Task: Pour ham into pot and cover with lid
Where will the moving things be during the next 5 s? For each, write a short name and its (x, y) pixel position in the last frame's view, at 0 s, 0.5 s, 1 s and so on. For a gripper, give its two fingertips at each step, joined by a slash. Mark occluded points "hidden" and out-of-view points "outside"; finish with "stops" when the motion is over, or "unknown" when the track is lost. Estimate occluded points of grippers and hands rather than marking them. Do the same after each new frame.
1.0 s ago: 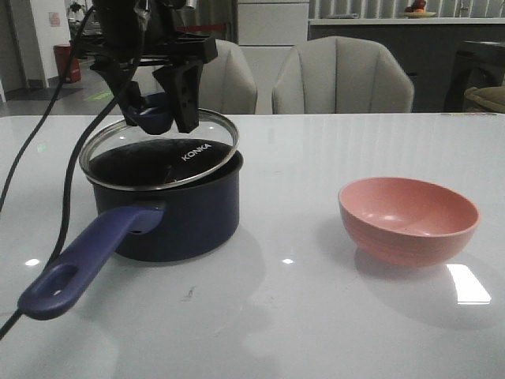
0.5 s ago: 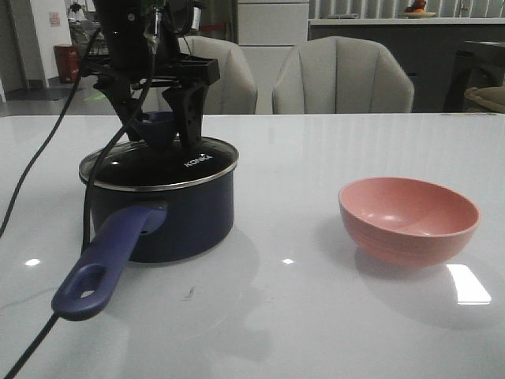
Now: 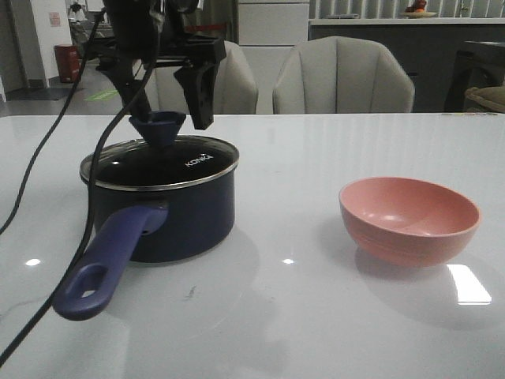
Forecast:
black robot gripper: (144, 121)/(203, 127) (97, 35)/(160, 43) outside outside outside outside outside outside outside outside outside

